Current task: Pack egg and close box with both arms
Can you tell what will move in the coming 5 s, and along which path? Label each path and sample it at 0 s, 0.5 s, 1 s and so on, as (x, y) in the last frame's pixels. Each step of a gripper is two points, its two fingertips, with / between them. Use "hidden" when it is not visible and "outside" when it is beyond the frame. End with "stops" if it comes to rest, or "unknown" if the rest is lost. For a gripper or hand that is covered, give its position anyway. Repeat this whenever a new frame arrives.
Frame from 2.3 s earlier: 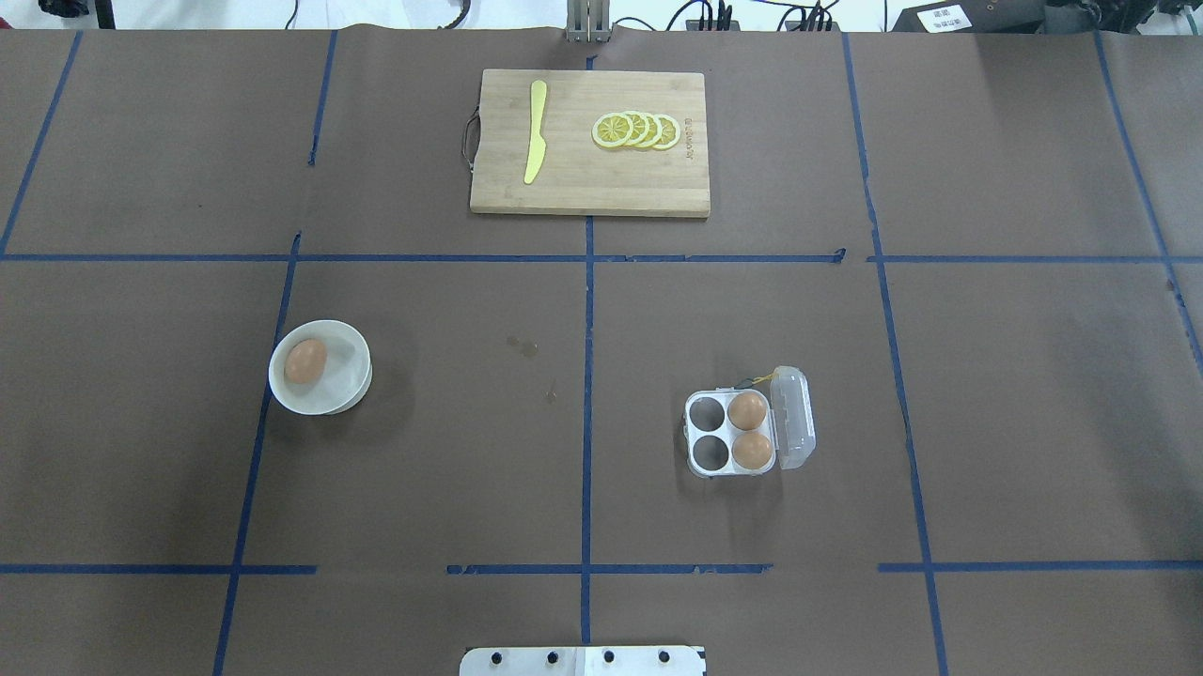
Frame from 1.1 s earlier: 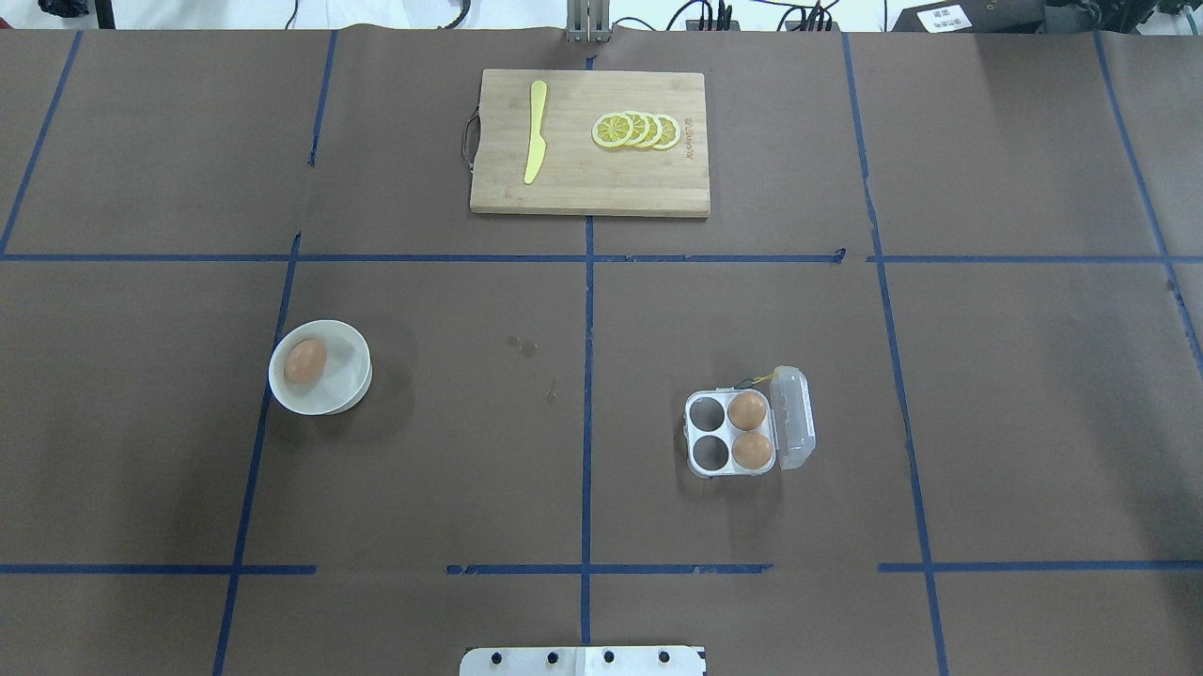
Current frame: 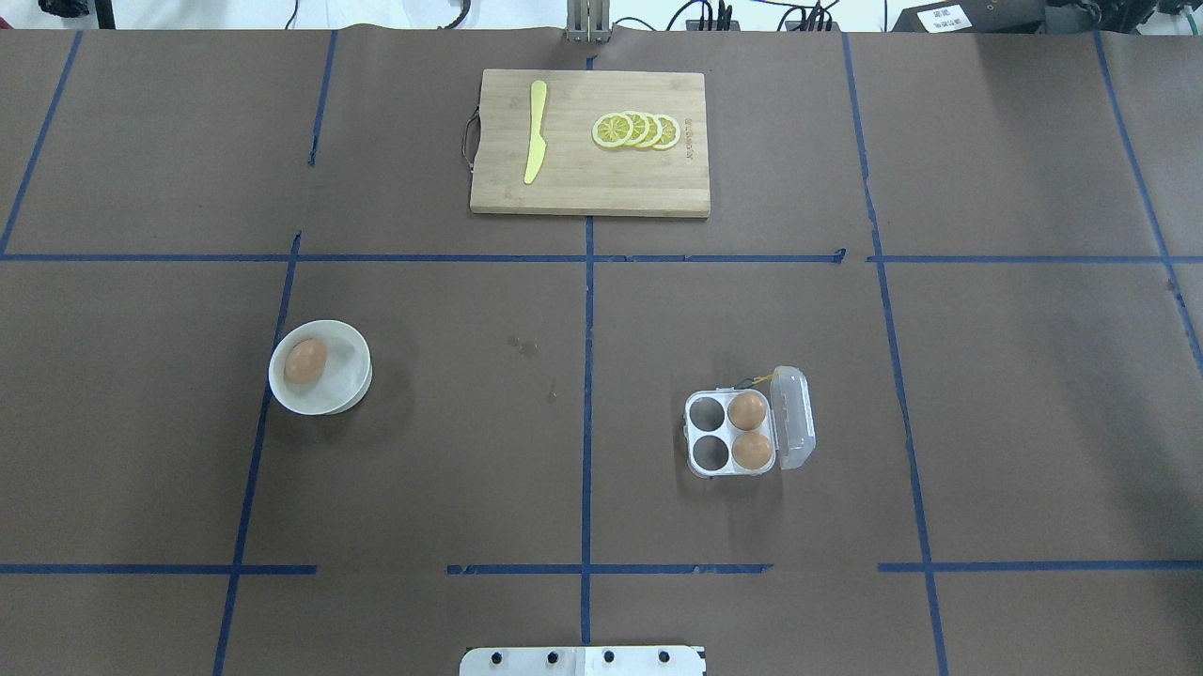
robot's left gripper: outside outside/(3, 184) (119, 216)/(159, 253) (209, 279)/(265, 300) (249, 324)/(310, 340) (273, 345)/(328, 356) (285, 345)/(338, 356) (287, 352)/(340, 362) (290, 358)/(342, 369) stops

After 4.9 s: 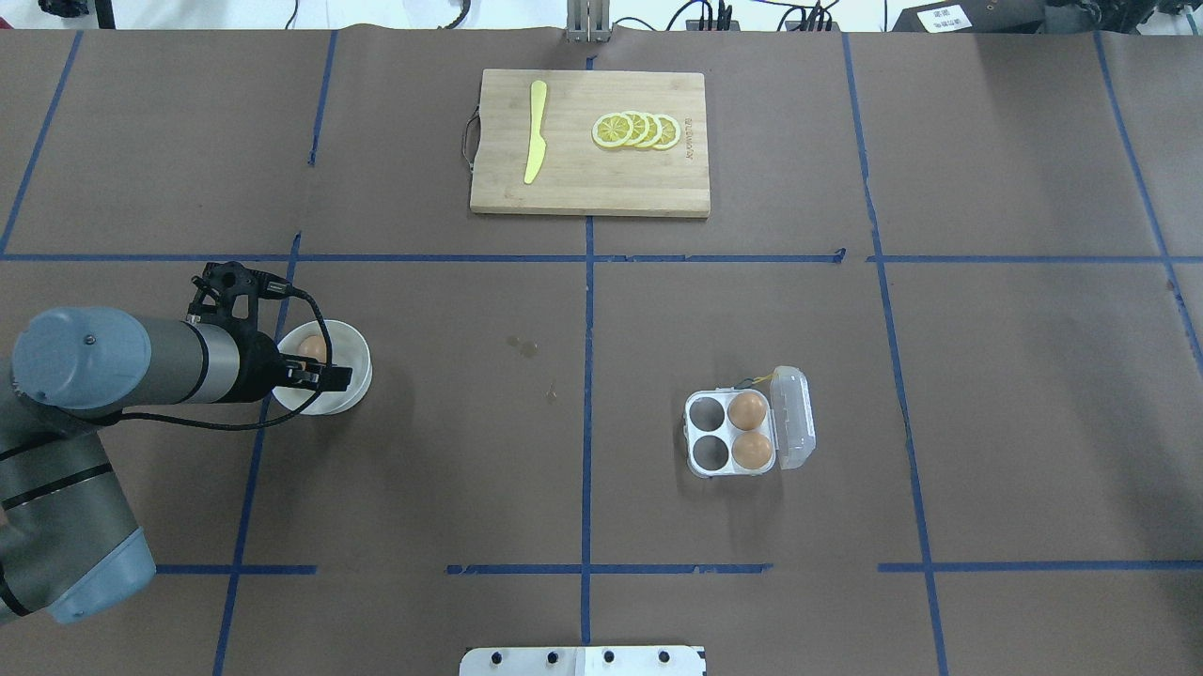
brown egg: (310, 355) (314, 351) (319, 348) (310, 355) (321, 349) (328, 346) (325, 347) (323, 342) (322, 332) stops
robot's left gripper: (297, 364)/(349, 376) (301, 365)/(350, 372) (299, 362)/(345, 366) (299, 362)/(345, 365) (302, 361)/(349, 364) (314, 357)/(361, 359) (310, 358)/(355, 360) (309, 357)/(353, 359) (315, 351)/(347, 352) stops

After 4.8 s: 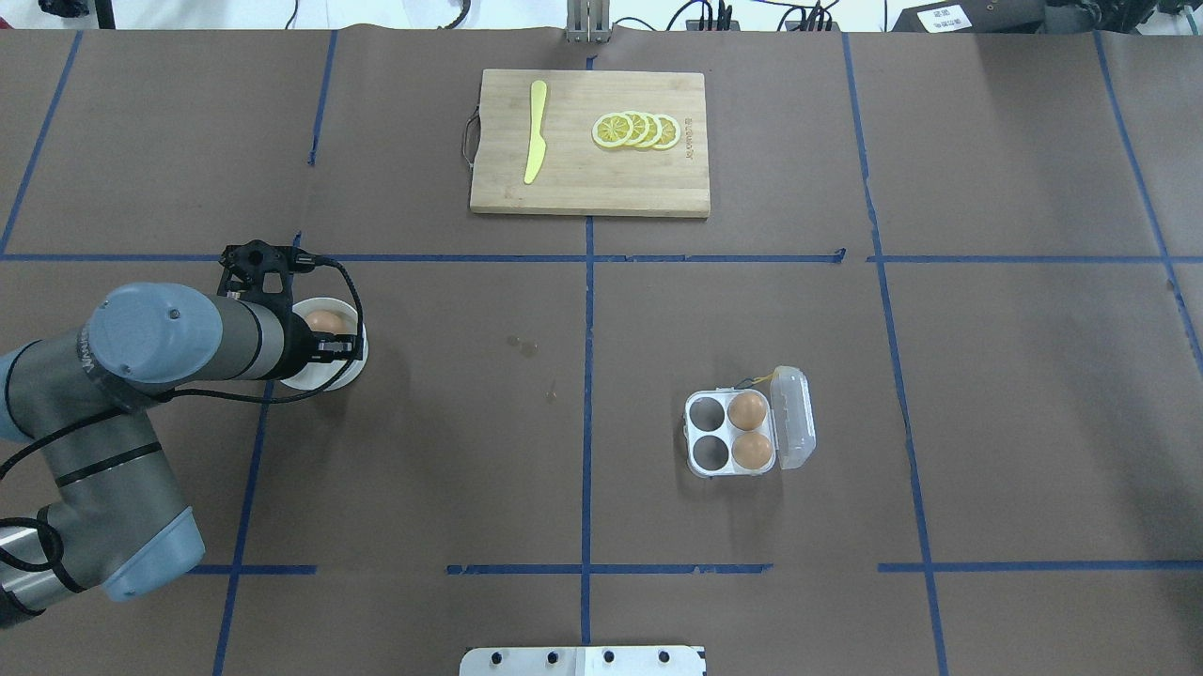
robot's left gripper: (313, 349)/(355, 351) (304, 343)/(346, 344) (290, 331)/(338, 331) (301, 326)/(349, 326) (300, 328)/(349, 328) (301, 330)/(350, 331) (302, 331)/(351, 332) (303, 332)/(348, 332) (305, 330)/(351, 331) (307, 324)/(353, 324) (300, 321)/(347, 322)

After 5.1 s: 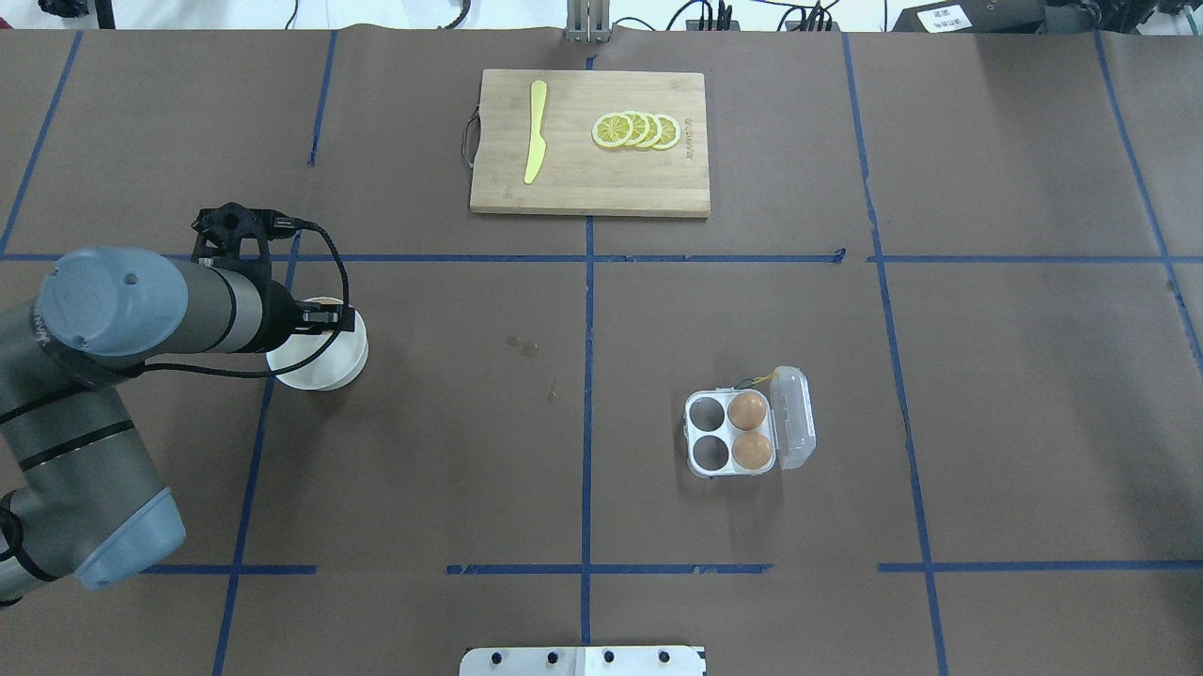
brown egg: (323, 314) (353, 307) (402, 299) (499, 332) (604, 382) (661, 401) (711, 420) (719, 434) (721, 444) (715, 443) (714, 453)
robot's left gripper: (299, 320)/(346, 322) (327, 315)/(373, 317) (390, 307)/(427, 303) (496, 345)/(525, 335) (599, 399)/(629, 391) (668, 422)/(702, 414) (697, 433)/(732, 426) (707, 450)/(743, 444) stops

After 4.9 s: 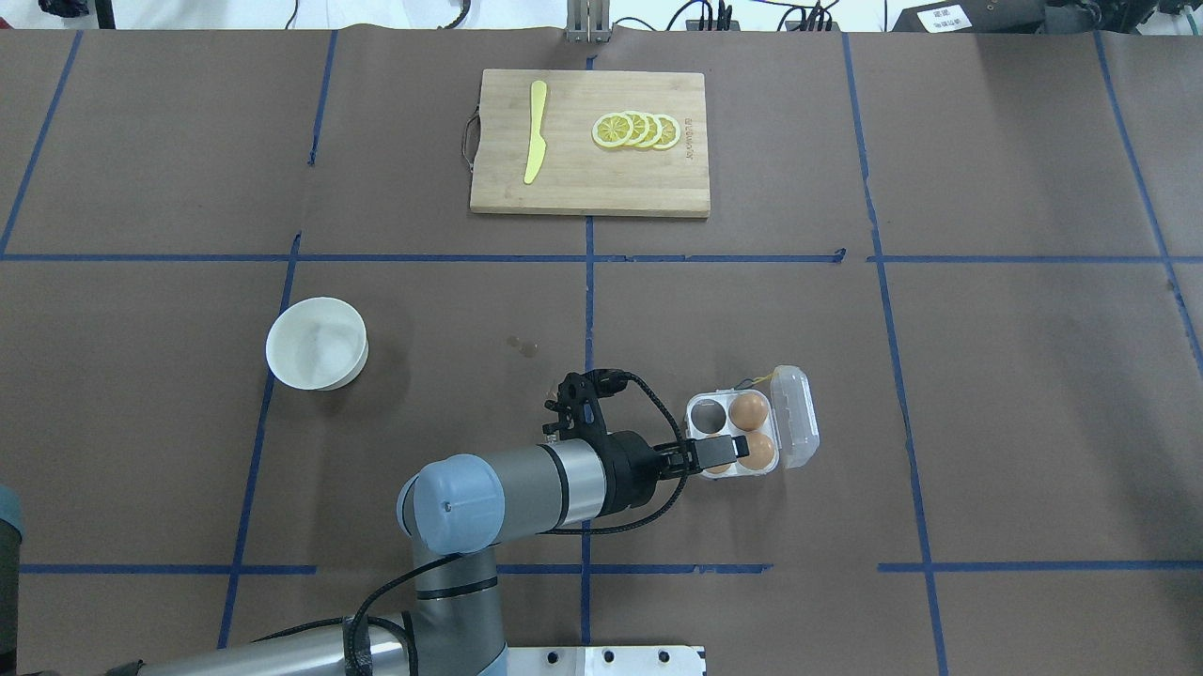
robot's left gripper: (702, 452)/(746, 444) (678, 431)/(738, 423) (541, 360)/(607, 361) (322, 245)/(387, 273) (8, 145)/(70, 197) outside outside outside stops
robot's right gripper: outside outside outside outside outside outside outside outside (1144, 295)/outside (989, 345)/(1061, 345) (808, 393)/(878, 400)

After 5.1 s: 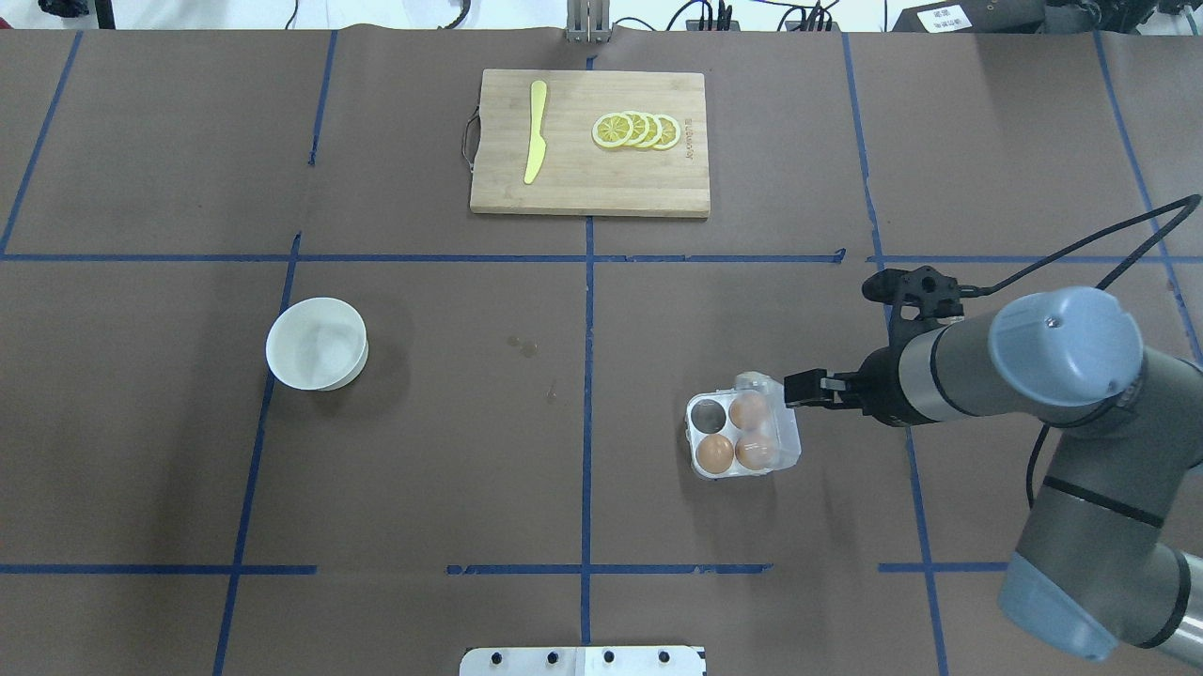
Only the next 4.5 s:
robot's right gripper: (786, 396)/(856, 403) (715, 384)/(787, 395) (792, 332)/(869, 336) (997, 265)/(1076, 253) outside outside outside outside outside outside

